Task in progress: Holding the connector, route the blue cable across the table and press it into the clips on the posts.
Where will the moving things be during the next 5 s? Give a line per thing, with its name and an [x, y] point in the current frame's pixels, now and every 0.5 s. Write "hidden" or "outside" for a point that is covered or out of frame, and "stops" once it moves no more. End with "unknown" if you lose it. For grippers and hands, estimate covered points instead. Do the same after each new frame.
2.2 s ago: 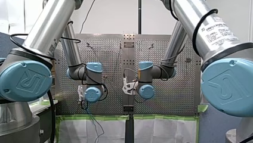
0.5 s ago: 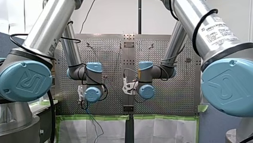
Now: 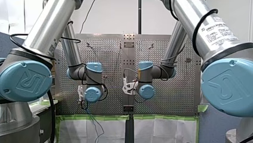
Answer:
robot's right gripper: [135, 85] [135, 85] [135, 85] [135, 85] [135, 85] [135, 85] [135, 85] [135, 85] [136, 90] [137, 101] [133, 91]

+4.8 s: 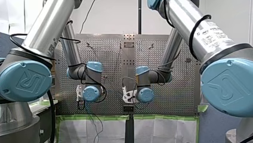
thin blue cable: [96, 122] [97, 118] [98, 112] [98, 109] [96, 105] [95, 102] [95, 100] [94, 99] [91, 99] stops
robot's left gripper: [102, 89] [99, 81] [97, 70] [94, 62] [90, 51] [86, 46] [85, 45] [83, 44] [78, 46] stops
robot's right gripper: [136, 96] [130, 81] [128, 69] [126, 60] [122, 60] [118, 53] [115, 47] [113, 48] stops

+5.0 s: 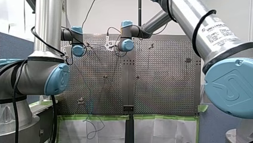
thin blue cable: [91, 98] [92, 96] [92, 94] [93, 92] [93, 91] [93, 90] stops
robot's left gripper: [79, 46] [79, 46] [78, 48] [76, 51] [76, 50] [77, 49] [76, 46] [77, 46] [77, 47] [78, 50] [75, 54]
robot's right gripper: [113, 48] [114, 45] [114, 43] [108, 51] [107, 49] [105, 44] [108, 43] [111, 42] [115, 40] [115, 38] [112, 41]

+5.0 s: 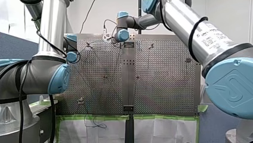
thin blue cable: [92, 88] [89, 90] [89, 92] [89, 92] [89, 92] [89, 92] [89, 92] [89, 92] [88, 92] [88, 92] [93, 92]
robot's left gripper: [75, 54] [77, 56] [81, 57] [85, 52] [88, 41] [92, 41] [95, 44] [94, 48] [94, 48] [94, 50] [93, 57]
robot's right gripper: [112, 41] [109, 43] [110, 48] [111, 50] [112, 51] [112, 51] [112, 51] [112, 51] [112, 51] [112, 53] [115, 56]

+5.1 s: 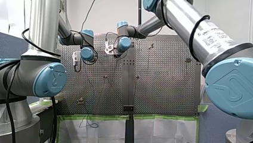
thin blue cable: [94, 92] [96, 91] [98, 90] [100, 89] [100, 88] [100, 87] [101, 86] stops
robot's left gripper: [93, 58] [94, 68] [95, 72] [95, 76] [96, 80] [97, 79] [97, 78] [99, 75] [98, 73] [97, 75] [98, 73]
robot's right gripper: [115, 55] [116, 63] [115, 70] [118, 81] [119, 78] [121, 77] [121, 76] [124, 74] [126, 72] stops

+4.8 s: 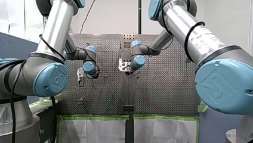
thin blue cable: [101, 85] [101, 84] [101, 84] [100, 83] [100, 83] [101, 82] [101, 82] [101, 82] [101, 82] [101, 80] [101, 78]
robot's left gripper: [97, 74] [98, 74] [103, 74] [110, 73] [113, 73] [114, 74] [115, 74] [114, 74] [112, 70] [112, 69] [111, 60]
robot's right gripper: [127, 73] [127, 73] [128, 74] [129, 74] [128, 74] [129, 72] [129, 72] [129, 72] [129, 71] [129, 62] [130, 51]

